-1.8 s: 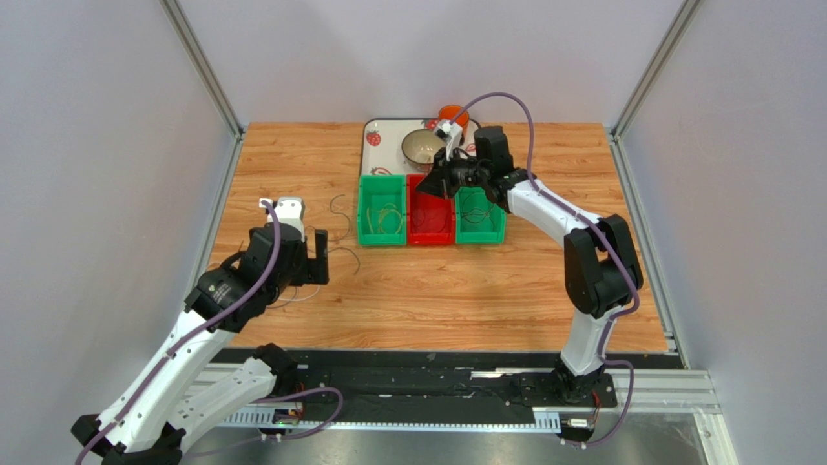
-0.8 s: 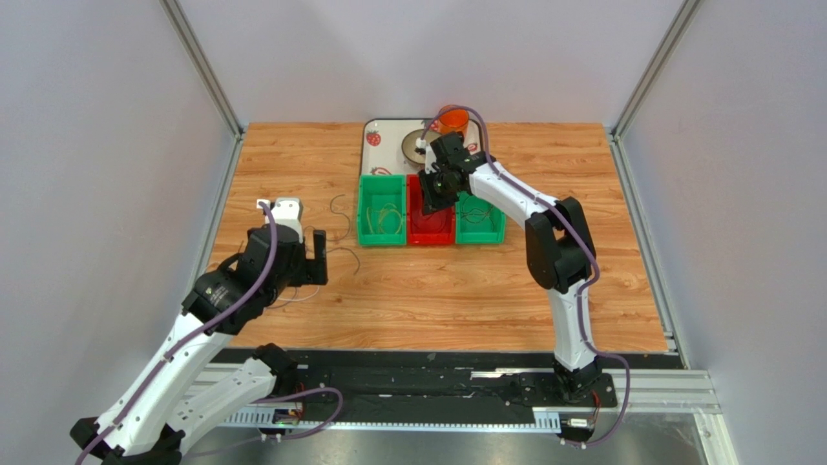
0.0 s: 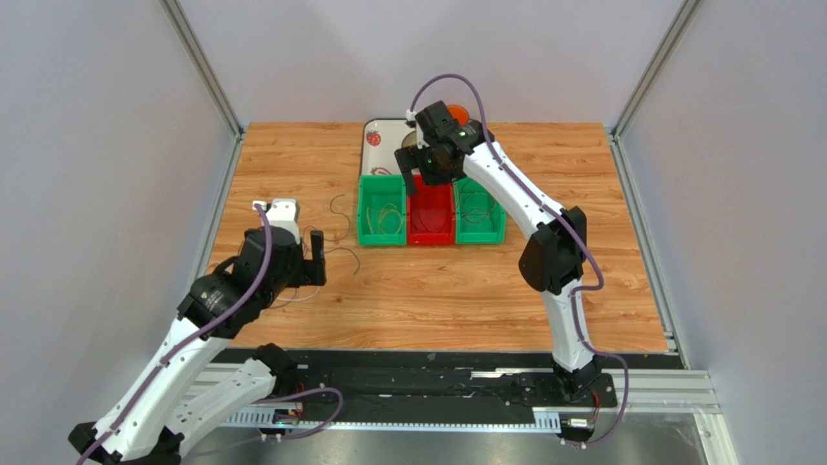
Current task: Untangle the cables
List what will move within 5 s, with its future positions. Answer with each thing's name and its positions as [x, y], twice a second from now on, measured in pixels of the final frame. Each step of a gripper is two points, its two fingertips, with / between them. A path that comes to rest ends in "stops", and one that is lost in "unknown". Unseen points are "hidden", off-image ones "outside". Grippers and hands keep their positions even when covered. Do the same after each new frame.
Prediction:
thin dark cable: [339, 232] [339, 232] [339, 232] [339, 232] [339, 232] [339, 232] [339, 232] [339, 232] [339, 229] [332, 217] [337, 194]
robot's left gripper: [282, 260]/[323, 261] [282, 260]/[323, 261] [281, 260]/[323, 261] [279, 249]/[319, 244] [283, 232]/[316, 222] [290, 230]/[318, 219] [283, 231]/[309, 218] [293, 239]/[316, 228] [302, 234]/[308, 231] [304, 223]/[304, 223] [302, 181]/[302, 181]
robot's right gripper: [412, 194]/[445, 183] [440, 199]/[454, 194] [425, 248]/[456, 235] [420, 267]/[452, 258] [414, 268]/[445, 258] stops

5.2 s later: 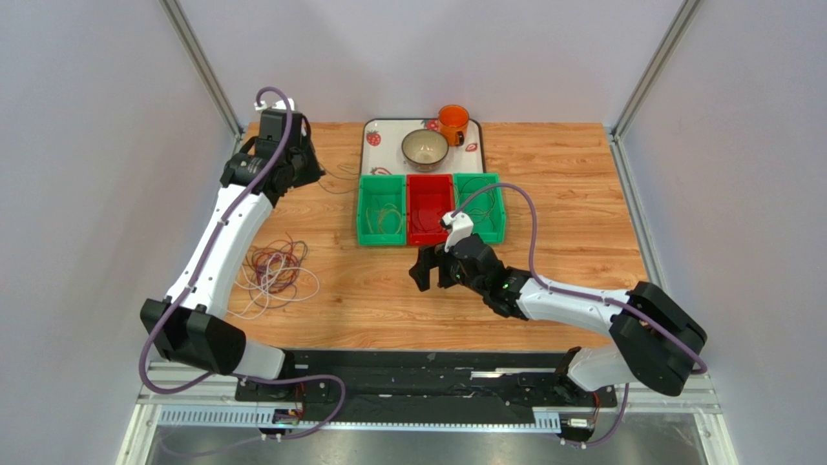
thin dark cable: [344, 183] [356, 195] [367, 207] [368, 208] [370, 208] [375, 213] [380, 218] stops
robot's left gripper: [316, 172]/[316, 172] [338, 171]/[338, 171] [349, 191]/[349, 191] [341, 180]/[341, 180] [340, 178]/[340, 178] [355, 185]/[355, 185] [371, 211]/[371, 211] [370, 216]/[371, 216] [364, 217]/[384, 216] [362, 201]/[380, 201] [283, 223]/[317, 223]

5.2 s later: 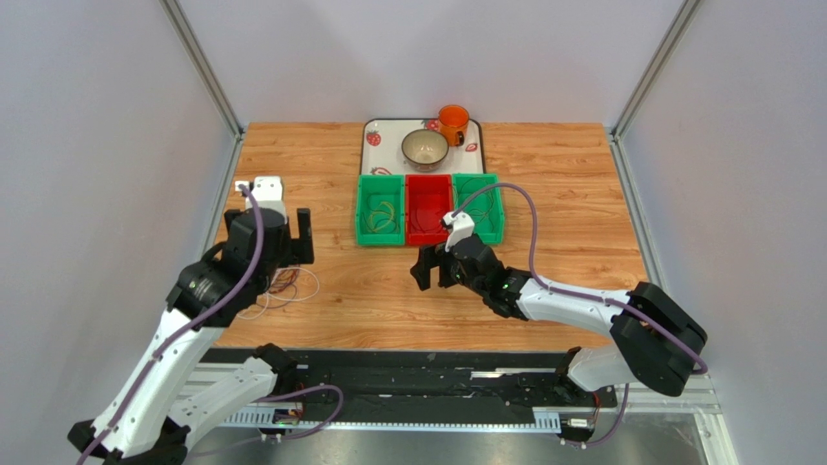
white cable: [275, 287] [275, 287] [275, 287] [275, 287] [275, 282] [276, 278] [285, 284] [320, 286] [359, 287] [355, 280] [355, 280]
red cable: [275, 269] [275, 269] [275, 269] [275, 269] [279, 264] [289, 261] [314, 272] [371, 284] [411, 280] stops
blue cable: [280, 265] [280, 265] [280, 265] [280, 265] [285, 262] [294, 259] [318, 270] [374, 285] [417, 282] stops
black cable: [283, 262] [283, 262] [283, 262] [283, 262] [287, 259] [295, 257] [319, 269] [374, 282] [417, 278] stops
robot's left gripper: [262, 238]/[307, 237] [249, 266]/[290, 260] [238, 267]/[281, 253] [265, 284]/[295, 261] [259, 266]/[283, 244] [282, 249]/[282, 249] [318, 259]/[318, 259] [376, 275]/[376, 275] [403, 262]/[431, 255] [382, 287]/[405, 285] [382, 283]/[400, 283]
robot's right gripper: [411, 271]/[442, 260] [364, 269]/[392, 254] [321, 262]/[349, 245] [401, 277]/[434, 262] [421, 291]/[454, 275] [422, 287]/[454, 272] [426, 287]/[458, 272] [433, 281]/[466, 270] [451, 273]/[486, 267] [434, 274]/[469, 266] [436, 273]/[465, 271]

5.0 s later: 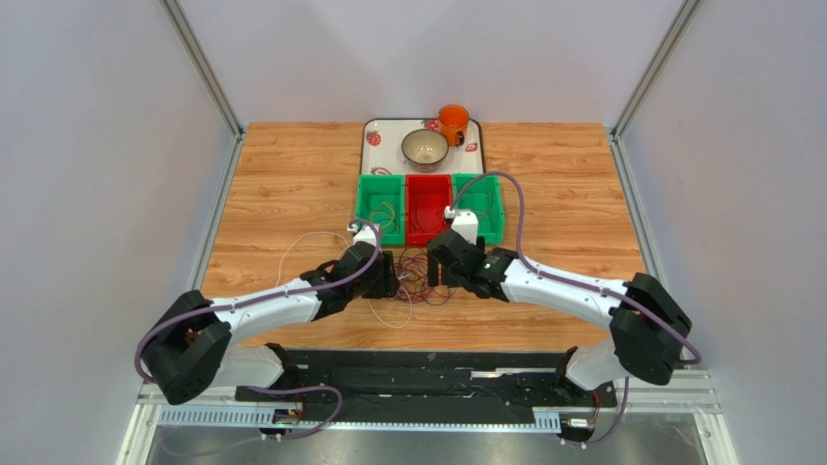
robot's left gripper: [382, 283]/[399, 284] [383, 283]/[399, 283] [385, 283]/[400, 283] [386, 283]/[400, 284] [386, 282]/[401, 283] [392, 281]/[407, 283] [388, 282]/[406, 284] [386, 281]/[405, 282] [359, 285]/[382, 281] stops
robot's right gripper: [434, 273]/[464, 270] [447, 281]/[470, 277] [443, 285]/[460, 281] [445, 282]/[451, 281] [448, 283]/[448, 283] [448, 233]/[448, 233] [453, 234]/[472, 229] [441, 294]/[454, 287] [424, 303]/[436, 294] [417, 304]/[428, 295] [418, 306]/[427, 298]

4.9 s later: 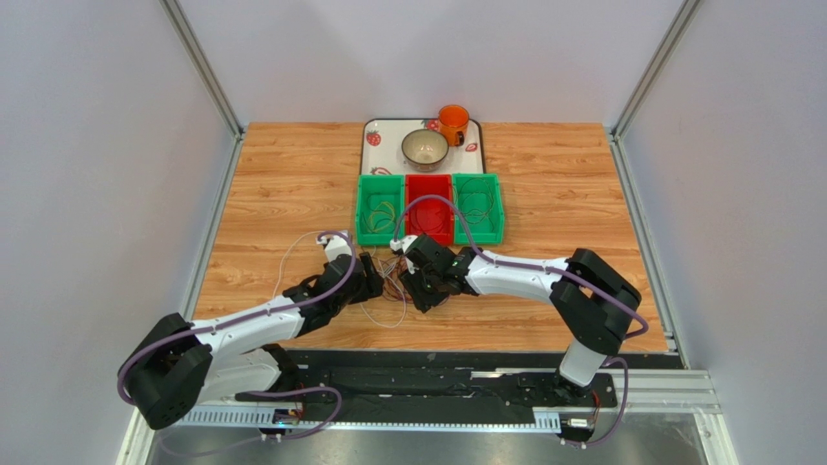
blue cable: [413, 279] [413, 279] [416, 271] [416, 245] [443, 194] [492, 155] [467, 231] [447, 275] [452, 287] stops
robot's right gripper: [417, 306]/[428, 298] [423, 303]/[423, 303] [414, 274]/[414, 274] [407, 229]/[407, 229] [436, 153]/[436, 153] [521, 56]/[521, 56] [474, 187]/[474, 187] [462, 265]/[462, 265] [445, 280]/[469, 274] [455, 279]/[476, 277] [440, 281]/[454, 281]

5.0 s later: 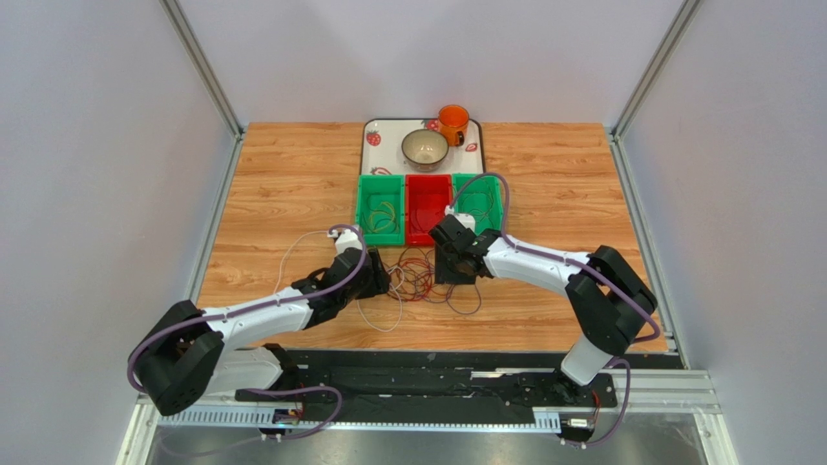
white cable: [353, 282] [353, 282] [353, 282] [354, 282] [358, 282] [368, 285] [371, 285] [371, 285] [371, 285] [371, 285] [380, 287]
red cable: [413, 276] [413, 276] [413, 276] [413, 276] [416, 276] [441, 269] [451, 279] [455, 283] [456, 283] [456, 283] [449, 281]
blue cable: [454, 289] [454, 289] [454, 288] [455, 287] [456, 282] [459, 254] [459, 245] stops
black cable: [416, 271] [416, 271] [416, 271] [416, 271] [420, 270] [438, 262] [446, 260] [451, 260] [453, 258] [452, 258] [444, 246]
robot's left gripper: [370, 280]/[390, 277] [370, 280]/[390, 277] [370, 281]/[390, 277] [370, 281]/[390, 277] [370, 281]/[390, 278] [371, 281]/[391, 278] [371, 280]/[399, 278] [390, 264]/[414, 271] [416, 268]/[432, 280] [431, 268]/[435, 271] [406, 239]/[406, 239]
robot's right gripper: [439, 281]/[455, 281] [447, 284]/[460, 285] [450, 283]/[458, 283] [453, 280]/[454, 280] [459, 277]/[459, 277] [473, 248]/[473, 248] [478, 231]/[478, 231] [479, 233]/[479, 233] [479, 233]/[479, 233] [478, 233]/[478, 233] [489, 228]/[489, 228]

